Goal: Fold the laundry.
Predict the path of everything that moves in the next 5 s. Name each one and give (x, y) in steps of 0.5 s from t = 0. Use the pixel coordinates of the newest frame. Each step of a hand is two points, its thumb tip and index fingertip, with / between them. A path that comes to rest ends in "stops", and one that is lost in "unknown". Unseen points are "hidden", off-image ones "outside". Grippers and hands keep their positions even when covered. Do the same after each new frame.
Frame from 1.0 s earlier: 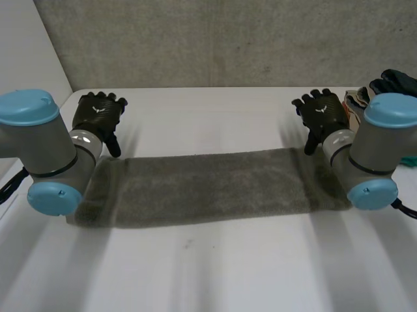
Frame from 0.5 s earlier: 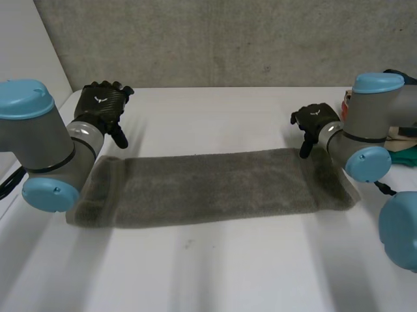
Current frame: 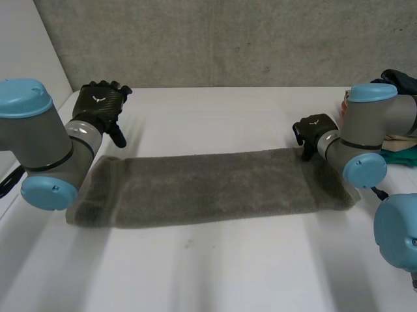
gray-brown towel: (210, 187) (224, 174) (218, 107) (212, 95) (209, 148) (209, 147) (208, 140) (206, 133) (206, 56) (210, 96) (216, 158)
left robot hand: (122, 145)/(130, 92) (132, 151)/(142, 101) (111, 93)/(117, 67) (111, 103)/(115, 94) (110, 180)/(129, 135) (98, 156)/(110, 129) (77, 120)/(87, 95) (55, 84)/(65, 61) outside (106, 175)/(109, 161) (93, 178)/(104, 149)
right robot hand: (306, 159)/(300, 144) (300, 110)/(295, 101) (308, 67)/(303, 57) (304, 81)/(295, 68) (314, 172)/(295, 137) (312, 154)/(301, 130) (340, 113)/(330, 91) (368, 72)/(358, 51) outside (323, 170)/(313, 151) (333, 176)/(320, 152)

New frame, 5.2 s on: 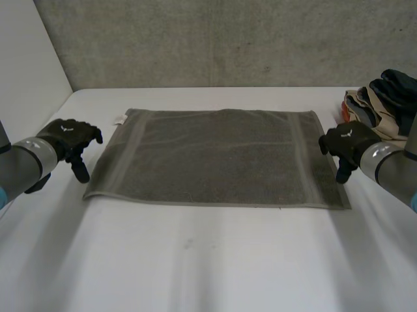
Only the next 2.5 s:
gray-brown towel: (218, 159) (217, 157) (216, 155) (216, 154) (218, 152) (228, 200)
left robot hand: (85, 180)/(100, 141) (86, 188)/(103, 146) (88, 195)/(106, 152) (92, 195)/(106, 164) (98, 189)/(104, 181) (79, 235)/(91, 226)
right robot hand: (341, 181)/(324, 152) (339, 181)/(324, 158) (336, 181)/(325, 164) (336, 175)/(328, 162) (337, 164)/(333, 155) (388, 235)/(373, 224)

